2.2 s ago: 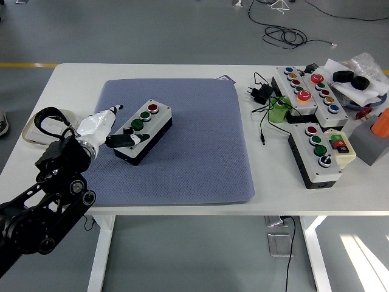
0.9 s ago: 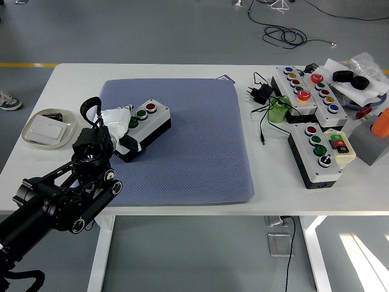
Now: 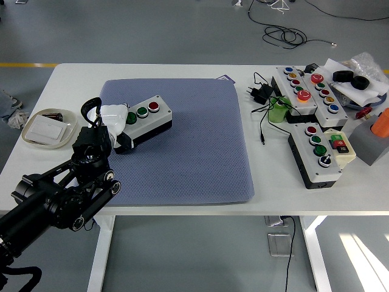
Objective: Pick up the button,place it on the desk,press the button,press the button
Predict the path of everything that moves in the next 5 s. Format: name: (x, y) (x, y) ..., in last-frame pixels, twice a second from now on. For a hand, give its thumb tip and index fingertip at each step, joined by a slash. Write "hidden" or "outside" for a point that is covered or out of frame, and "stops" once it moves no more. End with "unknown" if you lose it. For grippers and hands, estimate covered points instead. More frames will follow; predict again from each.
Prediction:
grey push-button box: (140, 125) (152, 122) (171, 131) (166, 137) (162, 143) (160, 147) stops
white five-fingered robot hand: (134, 148)/(129, 107) (144, 144)/(142, 104) (157, 150)/(169, 112) (151, 154)/(166, 118) (148, 160)/(162, 124) (147, 163)/(160, 127) (147, 165)/(161, 129) (151, 167)/(165, 129) (157, 164)/(166, 124) (163, 149)/(169, 104) (167, 143)/(175, 95)

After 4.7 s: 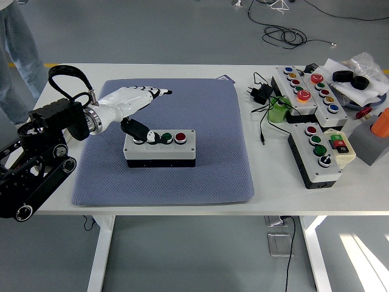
white five-fingered robot hand: (167, 141)/(171, 92) (168, 145)/(178, 97) (148, 155)/(170, 118) (147, 165)/(166, 131) (148, 169)/(168, 136) (146, 168)/(167, 134) (145, 166)/(165, 133) (147, 165)/(167, 136) (146, 165)/(166, 136) (153, 164)/(170, 139) (160, 161)/(175, 137)

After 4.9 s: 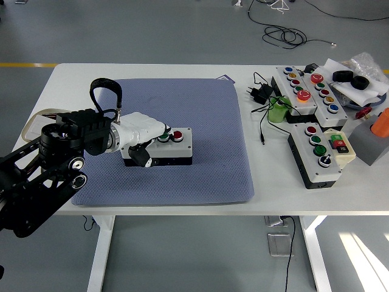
white five-fingered robot hand: (159, 161)/(174, 138) (163, 162)/(179, 135) (162, 160)/(179, 133) (161, 161)/(175, 136) (160, 164)/(175, 139) (162, 155)/(179, 127) (171, 121)/(171, 86) (145, 47)/(132, 35) (89, 27)/(97, 35) (82, 38)/(94, 46) (76, 50)/(90, 57)

